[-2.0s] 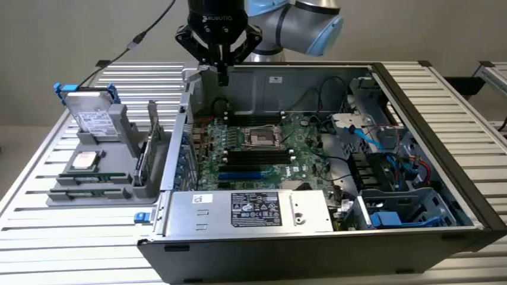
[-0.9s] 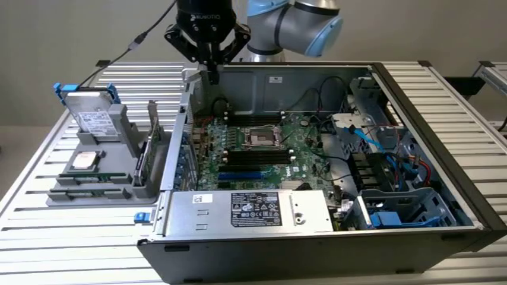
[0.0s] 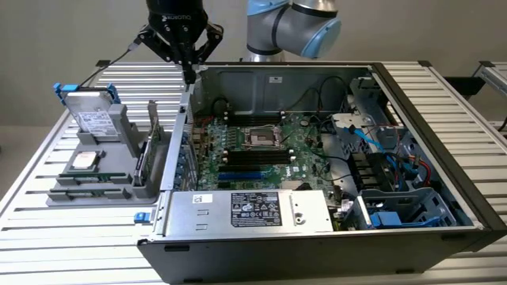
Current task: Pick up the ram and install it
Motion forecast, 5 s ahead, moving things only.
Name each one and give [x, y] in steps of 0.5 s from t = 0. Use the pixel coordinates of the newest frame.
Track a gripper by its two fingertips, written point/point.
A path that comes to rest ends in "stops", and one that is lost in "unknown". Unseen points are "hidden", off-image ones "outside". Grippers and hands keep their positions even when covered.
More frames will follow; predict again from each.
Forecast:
gripper: [191, 80]/[191, 80] [178, 80]/[178, 80] [165, 81]/[165, 81] [153, 83]/[153, 83] [139, 84]/[139, 84] [124, 85]/[123, 85] [111, 88]/[111, 88] [99, 90]/[99, 90] [88, 93]/[88, 93] [82, 99]/[82, 99] [80, 105]/[80, 105]

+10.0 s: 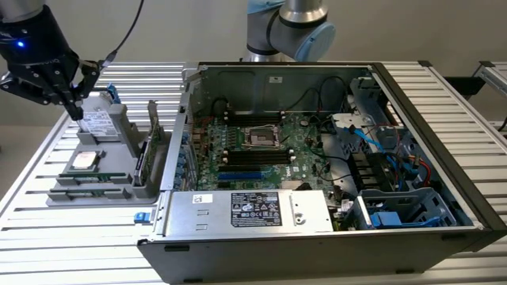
gripper: [78, 115]/[77, 116] [77, 116]/[77, 116] [77, 117]/[76, 117] [76, 119]/[76, 119] [76, 120]/[76, 120] [76, 121]/[76, 121] [76, 123]/[76, 123] [75, 124]/[75, 124] stops

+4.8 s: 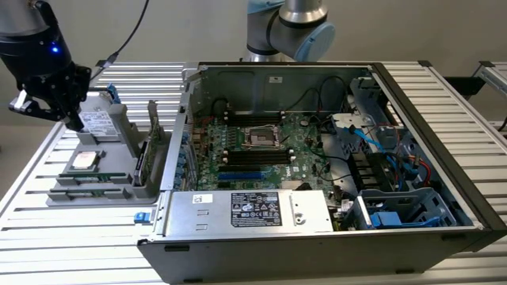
gripper: [75, 127]/[75, 127] [74, 128]/[74, 128] [71, 129]/[71, 129] [69, 130]/[68, 130] [67, 131]/[67, 131] [66, 132]/[66, 132] [65, 134]/[65, 135] [62, 138]/[62, 138] [60, 142]/[60, 142] stops

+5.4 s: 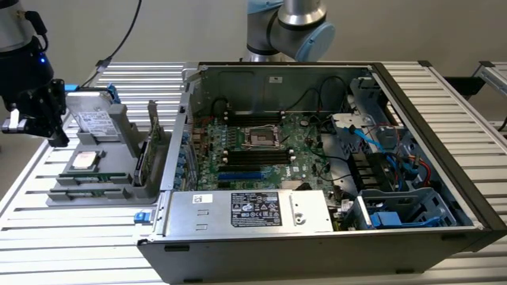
gripper: [60, 144]/[60, 144] [60, 144]/[60, 145] [60, 144]/[60, 145] [63, 140]/[58, 150] [65, 143]/[59, 154] [66, 147]/[61, 158] [66, 156]/[60, 168] [68, 164]/[62, 176] [77, 167]/[71, 179] [79, 170]/[74, 182] [82, 173]/[77, 185]

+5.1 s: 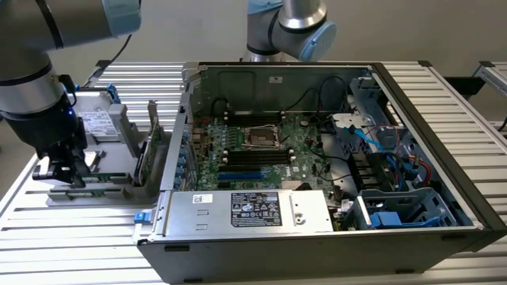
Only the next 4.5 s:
gripper: [82, 174]/[77, 186] [86, 176]/[81, 188] [90, 176]/[86, 188] [93, 176]/[89, 187] [92, 178]/[88, 190] [93, 182]/[90, 193] [95, 185]/[91, 196] [97, 186]/[93, 198] stops

